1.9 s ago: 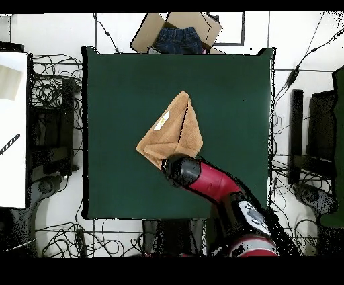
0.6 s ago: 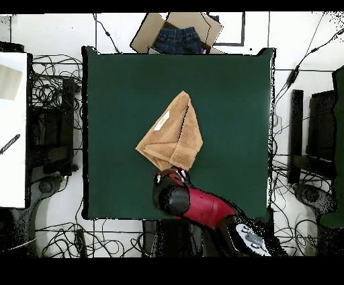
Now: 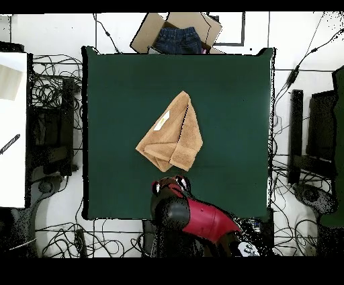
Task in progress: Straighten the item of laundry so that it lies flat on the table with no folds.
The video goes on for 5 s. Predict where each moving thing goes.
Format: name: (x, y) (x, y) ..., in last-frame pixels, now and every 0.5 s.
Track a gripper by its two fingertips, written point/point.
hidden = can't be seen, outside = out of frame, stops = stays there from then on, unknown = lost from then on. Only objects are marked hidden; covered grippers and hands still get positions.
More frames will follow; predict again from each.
gripper: (164, 177)/(175, 174) (162, 177)/(173, 174) (156, 178)/(166, 174) (153, 186)/(163, 182) (155, 192)/(164, 188) (153, 196)/(162, 192) (154, 197)/(163, 193) (156, 198)/(165, 194) (159, 208)/(168, 205) (157, 216)/(167, 213) (157, 215)/(167, 212)

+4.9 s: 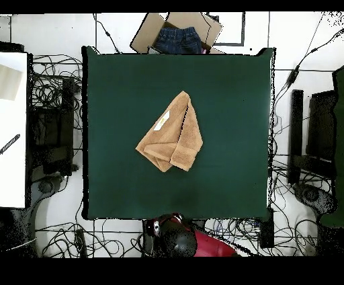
gripper: (157, 216)/(167, 212) (159, 215)/(169, 211) (157, 211)/(167, 208) (158, 200)/(167, 196) (160, 192)/(170, 189) (164, 189)/(173, 186) (162, 193)/(171, 191) (160, 195)/(169, 192) (159, 188)/(168, 184) (159, 186)/(168, 182) (162, 186)/(171, 182)

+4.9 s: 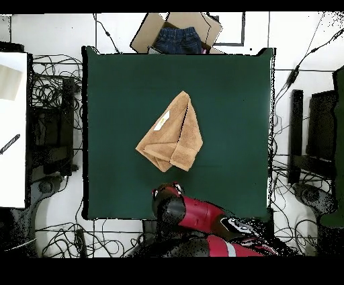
gripper: (162, 186)/(171, 183) (164, 182)/(173, 178) (166, 177)/(175, 174) (166, 172)/(175, 169) (166, 171)/(175, 169) (166, 171)/(175, 169) (165, 169)/(174, 167) (161, 171)/(171, 168) (165, 170)/(175, 167) (169, 165)/(179, 162) (173, 151)/(183, 148)

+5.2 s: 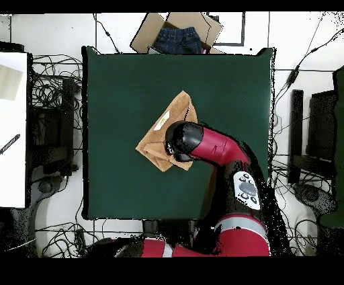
gripper: (175, 146)/(185, 143) (175, 147)/(185, 145) (174, 154)/(184, 151) (173, 158)/(183, 156) (176, 159)/(186, 157) (176, 159)/(185, 156) (180, 158)/(180, 158) (180, 158)/(180, 158) (180, 158)/(180, 158) (183, 159)/(183, 159) (184, 160)/(184, 160)

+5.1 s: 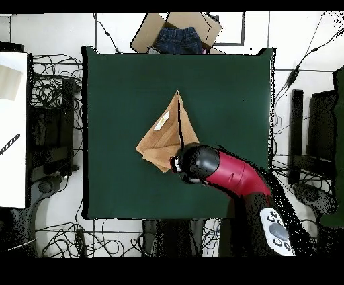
tan towel: (171, 138) (173, 138) (175, 139) (176, 139) (176, 140) (178, 141) (181, 143) (183, 144) stops
gripper: (185, 160)/(185, 160) (195, 157)/(195, 157) (200, 157)/(200, 157) (199, 156)/(199, 156) (200, 161)/(200, 161) (205, 155)/(205, 155) (208, 150)/(208, 150) (210, 148)/(210, 148) (210, 146)/(210, 146) (208, 146)/(211, 145) (204, 145)/(212, 143)

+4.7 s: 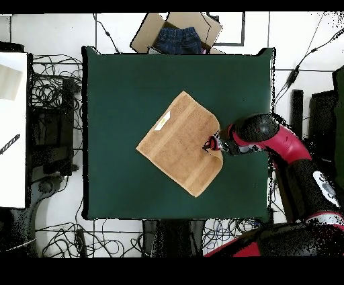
gripper: (205, 146)/(213, 144) (203, 144)/(211, 142) (203, 144)/(211, 142) (203, 144)/(211, 142) (207, 144)/(215, 141) (209, 142)/(218, 138) (206, 137)/(215, 132) (208, 136)/(217, 131) (208, 139)/(217, 133) (203, 143)/(212, 137) (197, 144)/(207, 138)

